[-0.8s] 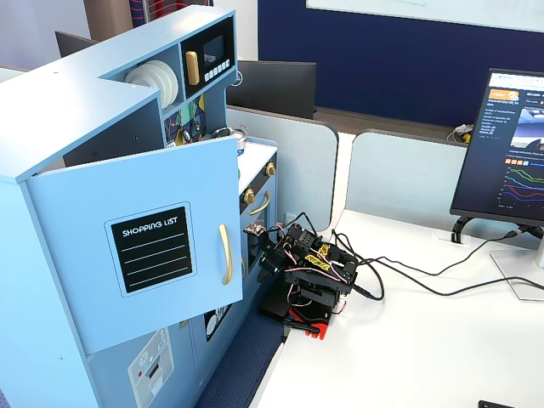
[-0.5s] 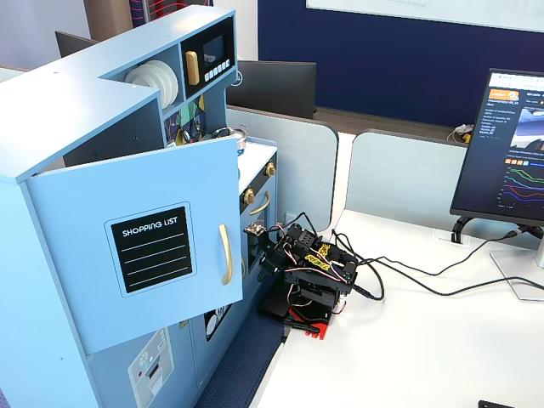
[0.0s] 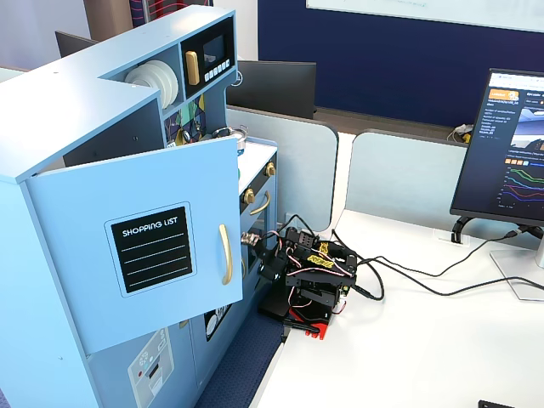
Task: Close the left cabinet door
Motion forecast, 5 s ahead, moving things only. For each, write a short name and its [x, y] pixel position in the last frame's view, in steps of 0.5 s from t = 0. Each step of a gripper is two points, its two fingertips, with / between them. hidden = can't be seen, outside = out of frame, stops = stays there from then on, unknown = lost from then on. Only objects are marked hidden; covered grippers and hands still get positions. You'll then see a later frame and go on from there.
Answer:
blue cabinet door with shopping list: [146, 238] [146, 238] [146, 238] [146, 238] [146, 238] [135, 230] [115, 219] [110, 217] stops
black robot gripper: [256, 288]/[258, 291] [244, 277]/[248, 283] [248, 271]/[254, 279] [259, 266]/[269, 277] [249, 276]/[261, 286] [195, 278]/[204, 287] [154, 245]/[158, 255] [145, 239]/[148, 248] [182, 245]/[184, 253] [230, 259]/[231, 264] [255, 276]/[256, 279]

